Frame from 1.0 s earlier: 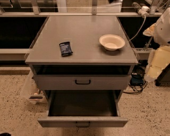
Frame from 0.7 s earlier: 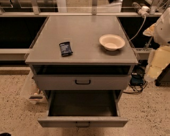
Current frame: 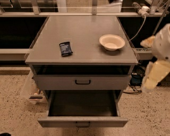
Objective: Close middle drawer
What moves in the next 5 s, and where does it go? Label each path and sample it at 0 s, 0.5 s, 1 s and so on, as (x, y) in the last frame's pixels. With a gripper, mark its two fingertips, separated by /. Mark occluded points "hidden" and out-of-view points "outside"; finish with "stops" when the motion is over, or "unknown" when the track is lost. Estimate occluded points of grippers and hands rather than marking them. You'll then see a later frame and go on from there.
grey drawer with black handle: (83, 108) (83, 108) (83, 108) (83, 108) (83, 108) (83, 108) (83, 108) (83, 107) (83, 107) (83, 100) (83, 93)
robot gripper: (141, 44)/(146, 91) (129, 69)/(130, 113) (117, 91)/(114, 130) (114, 97)/(110, 122) (111, 109)/(110, 115) (112, 115)/(112, 119) (113, 118)/(113, 121) (110, 123)/(110, 125) (109, 125)/(108, 127) (108, 119)/(108, 121) (106, 110)/(106, 112)

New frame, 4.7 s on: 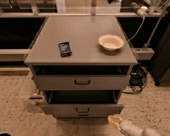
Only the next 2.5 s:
grey drawer with black handle: (83, 96) (83, 91) (83, 89) stops
robot gripper: (108, 117)/(108, 119) (105, 106)/(105, 109) (103, 99)/(103, 102) (103, 99)/(102, 102) (102, 103)/(102, 105) (101, 107)/(101, 109)

